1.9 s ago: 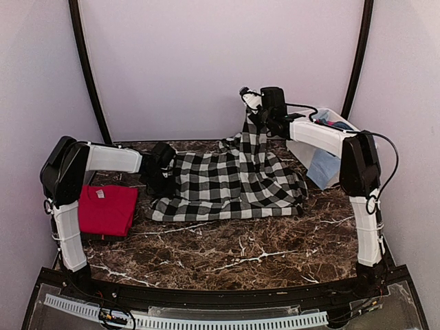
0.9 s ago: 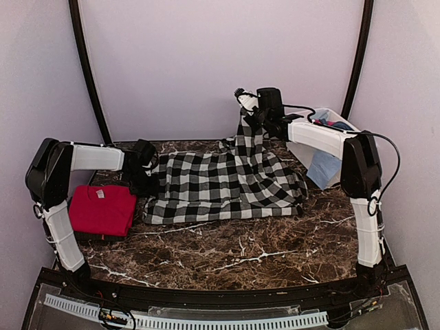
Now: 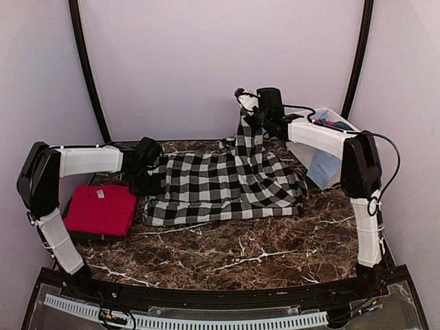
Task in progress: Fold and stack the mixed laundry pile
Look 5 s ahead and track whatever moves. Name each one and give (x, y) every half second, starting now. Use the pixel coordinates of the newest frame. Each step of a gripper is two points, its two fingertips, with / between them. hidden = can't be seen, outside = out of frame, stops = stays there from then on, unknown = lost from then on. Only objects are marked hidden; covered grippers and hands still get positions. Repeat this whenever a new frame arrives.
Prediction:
robot's left gripper: (148, 194)/(156, 193) (151, 204)/(158, 204) (154, 202)/(155, 202) (152, 201)/(152, 201) (151, 199)/(152, 199) (148, 191)/(148, 191) (146, 189)/(147, 189) (141, 193)/(155, 193) (134, 172)/(157, 167) (125, 174)/(147, 164) (124, 178)/(146, 167)
robot's right gripper: (251, 110)/(252, 110) (251, 110)/(252, 110) (251, 110)/(252, 110) (252, 106)/(253, 105) (252, 106)/(253, 105) (253, 92)/(253, 92) (253, 84)/(254, 83) (245, 107)/(245, 106) (229, 124)/(230, 124) (207, 168)/(207, 168) (180, 168)/(180, 168)

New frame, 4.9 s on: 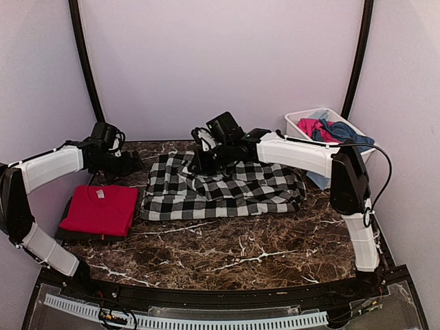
black and white checkered shirt: (223, 185) (223, 185) (223, 185) (223, 185) (223, 185) (223, 185) (223, 185) (223, 185) (223, 185) (224, 191) (224, 203)
robot's left gripper: (123, 178)/(145, 167) (124, 179)/(146, 167) (126, 175)/(147, 163) (127, 177)/(145, 166) (157, 184)/(166, 181) (162, 199)/(171, 196) (166, 193)/(166, 192) (147, 194)/(159, 193) (158, 174)/(171, 175) (174, 197)/(181, 200) (169, 214)/(176, 217)
robot's right gripper: (189, 170)/(189, 170) (172, 174)/(186, 175) (167, 145)/(183, 147) (161, 169)/(174, 174) (230, 162)/(244, 165) (265, 197)/(279, 197) (268, 204)/(281, 204) (268, 203)/(281, 203) (267, 189)/(279, 190) (264, 199)/(272, 199) (266, 228)/(275, 227)

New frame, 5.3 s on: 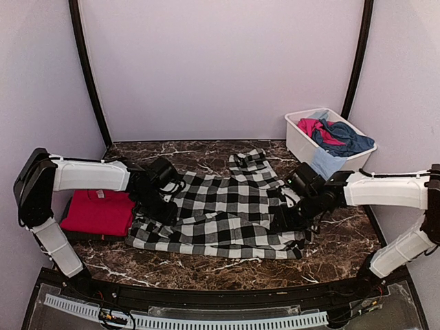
robot's left gripper: (164, 219)/(175, 223) (155, 159)/(169, 158) (152, 159)/(165, 157) (152, 159)/(166, 157) (149, 164)/(162, 162) (151, 167)/(162, 166) (158, 173)/(165, 173) (160, 170)/(161, 170) (156, 161)/(156, 161) (152, 177)/(153, 178) (150, 189)/(150, 190)
robot's right gripper: (271, 229)/(283, 228) (262, 157)/(272, 158) (269, 162)/(277, 161) (268, 170)/(276, 169) (268, 170)/(268, 170) (269, 162)/(269, 162) (269, 161)/(269, 161) (271, 153)/(272, 153) (275, 146)/(275, 146) (276, 168)/(276, 168) (278, 196)/(278, 196)

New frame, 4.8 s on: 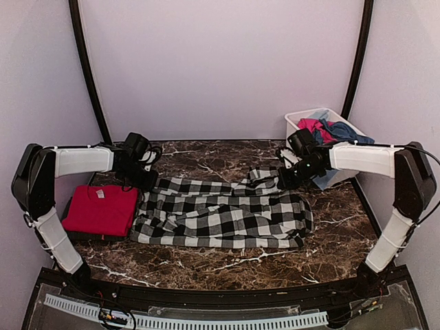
robot's left gripper: (152, 186)/(153, 186) (147, 193)/(150, 195) (140, 167)/(156, 170) (143, 160)/(164, 163) (146, 157)/(167, 161) (147, 159)/(168, 162) (144, 157)/(166, 158) (141, 158)/(162, 157) (130, 148)/(150, 157) (138, 156)/(157, 169) (143, 158)/(161, 172)
robot's right gripper: (278, 186)/(278, 186) (275, 206)/(275, 206) (274, 186)/(284, 183) (262, 185)/(274, 177) (255, 191)/(266, 182) (262, 182)/(263, 181) (256, 160)/(256, 159) (227, 183)/(227, 182) (195, 207)/(195, 207) (229, 230)/(229, 229) (258, 227)/(258, 227)

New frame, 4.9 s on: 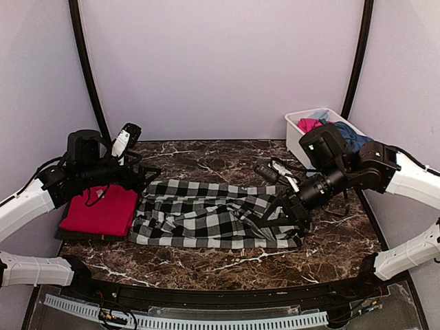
black and white checkered shirt: (220, 216) (220, 216) (220, 216) (220, 216) (220, 216) (220, 215) (219, 213) (208, 202) (208, 202) (205, 205) (201, 209)
robot's left gripper: (142, 158)/(161, 172) (140, 158)/(160, 172) (126, 160)/(150, 165) (118, 161)/(143, 163) (125, 163)/(149, 164) (170, 191)/(182, 195) (165, 206)/(175, 210) (161, 194)/(174, 197) (173, 184)/(184, 187) (170, 196)/(179, 199) (169, 220)/(181, 223)
robot's right gripper: (260, 225)/(260, 224) (227, 211)/(228, 211) (195, 195)/(195, 195) (177, 183)/(177, 182) (171, 195)/(183, 172) (227, 206)/(245, 196) (240, 213)/(258, 209) (232, 189)/(248, 183) (241, 180)/(254, 177) (243, 201)/(251, 199) (237, 185)/(243, 183)

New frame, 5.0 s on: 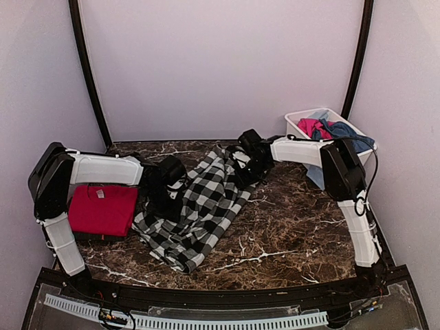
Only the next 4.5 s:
black and white checkered shirt: (201, 209) (201, 210) (201, 210) (205, 212) (214, 209) (222, 207) stops
robot's left gripper: (168, 219)/(179, 222) (172, 185)/(177, 187) (176, 201)/(176, 201) (183, 218)/(184, 219) (206, 226)/(207, 226) (202, 218)/(203, 218) (193, 201)/(201, 204) (186, 242)/(195, 248) (188, 241)/(198, 247) (190, 247)/(200, 254)
robot's right gripper: (238, 186)/(244, 184) (243, 174)/(250, 171) (236, 193)/(236, 193) (236, 191)/(236, 191) (240, 179)/(240, 179) (245, 177)/(245, 177) (245, 152)/(254, 151) (235, 241)/(244, 236) (237, 247)/(246, 243) (229, 260)/(240, 255)

